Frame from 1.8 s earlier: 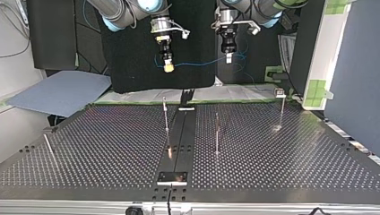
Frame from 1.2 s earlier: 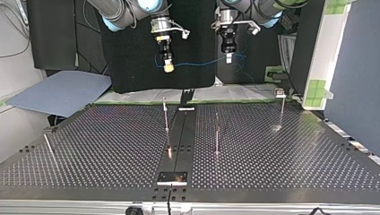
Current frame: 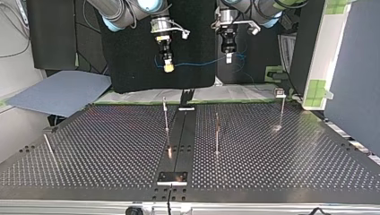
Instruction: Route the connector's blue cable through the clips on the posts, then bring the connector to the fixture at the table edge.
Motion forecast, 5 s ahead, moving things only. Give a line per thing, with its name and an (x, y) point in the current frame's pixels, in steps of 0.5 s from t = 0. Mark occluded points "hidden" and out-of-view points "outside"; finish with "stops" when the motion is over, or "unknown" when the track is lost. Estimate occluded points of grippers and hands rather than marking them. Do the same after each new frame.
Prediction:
blue cable with connector: (218, 60) (218, 60) (218, 60) (218, 60) (218, 60) (218, 60) (218, 60) (218, 59) (219, 59) (218, 66) (217, 73)
robot's left gripper: (229, 62) (229, 62) (229, 62) (229, 62) (229, 62) (229, 62) (228, 62) (228, 61) (228, 61) (228, 61) (230, 73)
robot's right gripper: (170, 68) (170, 68) (170, 68) (170, 68) (170, 68) (170, 68) (170, 68) (170, 68) (173, 65) (172, 60) (169, 71)

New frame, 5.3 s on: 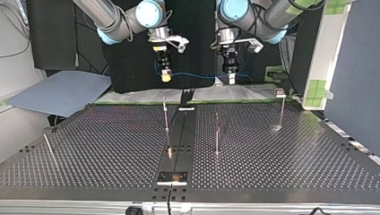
blue cable with connector: (217, 77) (216, 91) (214, 99) (213, 107) (212, 114) (212, 115) (211, 122) stops
robot's left gripper: (232, 83) (235, 98) (235, 103) (233, 114) (237, 125) (235, 126) (239, 141) (238, 145) (241, 146) stops
robot's right gripper: (168, 77) (162, 93) (160, 104) (155, 110) (154, 112) (154, 116) (148, 120) (151, 126) (152, 136) (150, 146) (150, 146)

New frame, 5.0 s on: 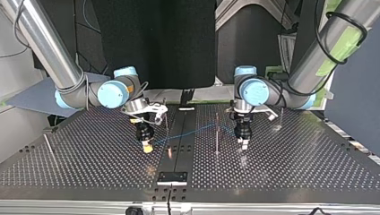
robot's left gripper: (243, 145) (247, 134) (238, 125) (232, 109) (227, 91) (211, 97) (194, 97) (177, 94) (185, 105) (188, 126) (186, 127)
robot's right gripper: (150, 146) (151, 144) (152, 142) (153, 141) (148, 137) (144, 136) stops

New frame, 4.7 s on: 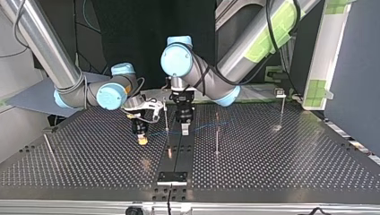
blue cable with connector: (210, 125) (210, 125) (210, 125) (210, 125) (210, 125) (210, 125) (210, 124) (209, 123) (209, 119) (208, 111) (207, 104)
robot's left gripper: (186, 130) (186, 124) (191, 124) (195, 133) (195, 132) (195, 137) (196, 135) (200, 133) (194, 124) (194, 111) (193, 102)
robot's right gripper: (145, 138) (145, 137) (145, 137) (145, 137) (146, 137) (145, 137) (145, 137) (146, 136) (146, 132) (143, 129) (143, 120)

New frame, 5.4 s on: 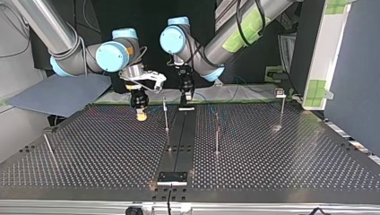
robot's right gripper: (144, 114) (145, 107) (140, 98) (141, 84) (138, 73) (136, 79) (135, 87) (133, 92) (128, 97) (125, 98) (122, 102)

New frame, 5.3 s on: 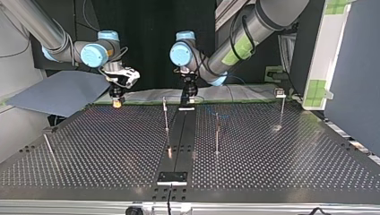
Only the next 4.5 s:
blue cable with connector: (200, 101) (200, 102) (199, 104) (199, 105) (197, 108) (196, 111) (196, 114) stops
robot's left gripper: (192, 102) (192, 104) (193, 111) (197, 114) (194, 114) (193, 126) (193, 127) (192, 126) (191, 125) (189, 120)
robot's right gripper: (119, 102) (118, 102) (117, 103) (117, 105) (118, 108) (116, 113) (117, 116) (122, 122) stops

